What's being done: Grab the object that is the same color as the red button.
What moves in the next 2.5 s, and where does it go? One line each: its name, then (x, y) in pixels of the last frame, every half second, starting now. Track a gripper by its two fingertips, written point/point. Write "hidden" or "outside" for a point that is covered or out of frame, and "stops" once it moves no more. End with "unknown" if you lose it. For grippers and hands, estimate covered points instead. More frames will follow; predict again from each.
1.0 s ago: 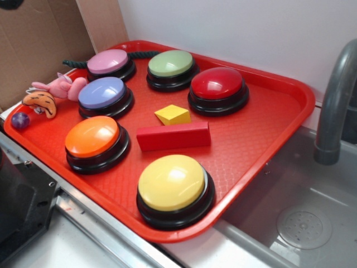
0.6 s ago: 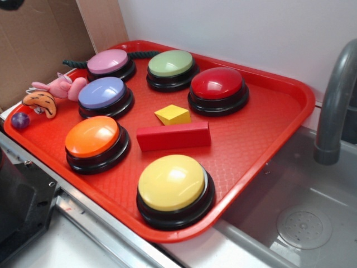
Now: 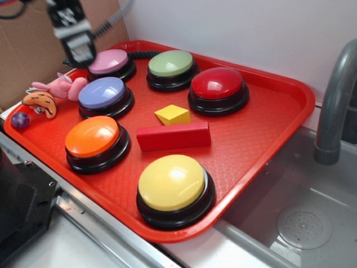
red rectangular block: (173, 137) (173, 137) (173, 137) (175, 136) (177, 135) (180, 118)
yellow wedge block: (173, 116) (173, 116) (173, 116) (178, 116) (182, 117) (183, 120)
robot's right gripper: (85, 41)/(94, 59) (148, 85)/(142, 109) (158, 109)/(148, 135) (159, 123)/(151, 149) (159, 134)/(154, 148) (161, 120)/(157, 134)

